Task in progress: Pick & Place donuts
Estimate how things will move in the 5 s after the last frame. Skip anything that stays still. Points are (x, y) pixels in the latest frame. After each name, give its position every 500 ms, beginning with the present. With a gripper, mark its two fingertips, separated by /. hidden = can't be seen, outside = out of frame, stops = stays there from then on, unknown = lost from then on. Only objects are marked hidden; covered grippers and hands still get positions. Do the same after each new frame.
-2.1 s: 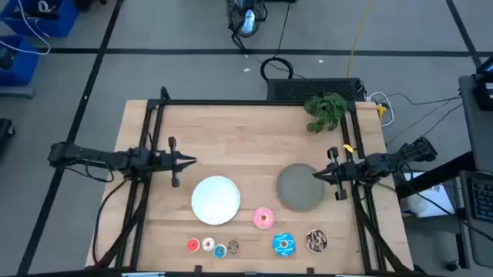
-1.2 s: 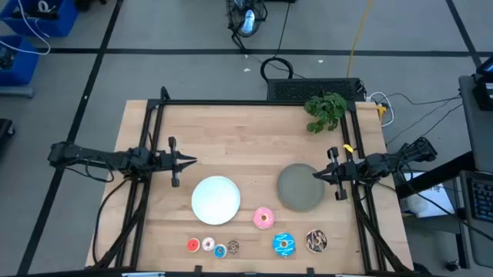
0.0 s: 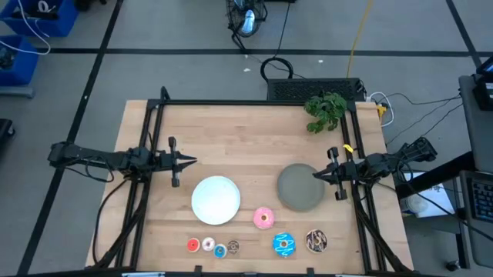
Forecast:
robot's left gripper: (198, 159)/(198, 161) (198, 159)/(198, 161) (198, 159)/(198, 161) (198, 159)/(198, 161) (198, 159)/(198, 161) (198, 159)/(198, 161) (198, 159)/(198, 161) (197, 156)/(197, 157) (195, 160)/(196, 161) (186, 194)/(186, 196) (182, 230)/(182, 232)

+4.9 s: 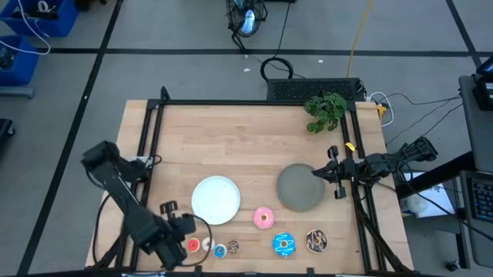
small red donut: (193, 245) (193, 245) hidden (193, 245) hidden hidden hidden hidden (189, 223) (184, 214) hidden
robot's left gripper: (183, 229)/(183, 231) (191, 236)/(192, 246) (196, 236)/(196, 256) (195, 234)/(195, 254) (196, 236)/(195, 256) (196, 237)/(195, 256) (196, 239)/(195, 253) (195, 236)/(195, 249) (188, 214)/(190, 227) (184, 209)/(188, 221) (184, 209)/(188, 221)

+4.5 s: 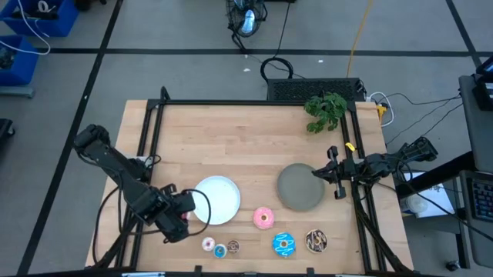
robot's left gripper: (184, 209)/(188, 221) (184, 209)/(188, 221) (188, 204)/(190, 217) (202, 182)/(204, 194) (208, 175)/(210, 187) (210, 173)/(214, 184) (213, 171)/(217, 182) (212, 171)/(217, 181) (213, 175)/(217, 186) (215, 179)/(217, 190) (222, 183)/(224, 195)

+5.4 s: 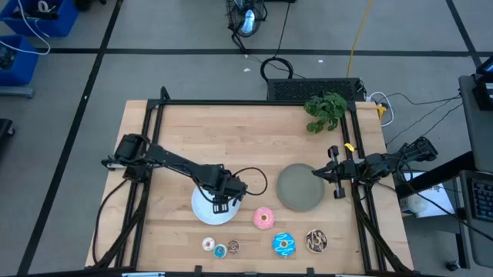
robot's left gripper: (221, 185)/(222, 197) (224, 187)/(224, 198) (224, 187)/(224, 198) (226, 189)/(226, 200) (226, 190)/(225, 201) (225, 190)/(225, 201) (226, 185)/(225, 201) (225, 187)/(224, 205) (212, 209)/(212, 211) (209, 209)/(209, 209) (210, 225)/(210, 225)

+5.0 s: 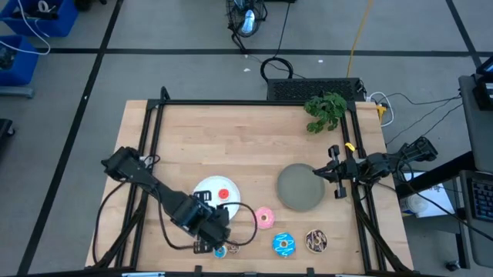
robot's left gripper: (210, 225)/(210, 225) (207, 245)/(207, 245) (218, 241)/(218, 242) (218, 238)/(214, 251) (215, 239)/(210, 256) (214, 237)/(208, 257) (212, 236)/(208, 255) (212, 238)/(208, 253) (208, 242)/(206, 251) (206, 219)/(206, 229) (205, 215)/(205, 223)

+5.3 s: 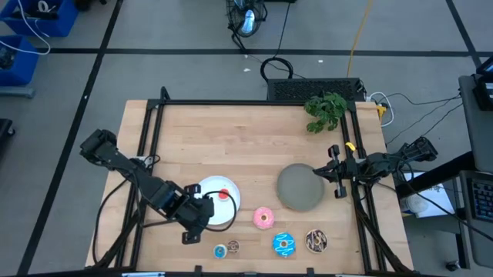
robot's left gripper: (205, 215)/(205, 222) (206, 201)/(206, 208) (205, 186)/(206, 193) (204, 187)/(205, 193) (209, 187)/(210, 194) (206, 189)/(206, 195) (208, 191)/(209, 200) (208, 187)/(210, 202) (215, 192)/(216, 207) (214, 223)/(213, 223) (221, 240)/(221, 240)

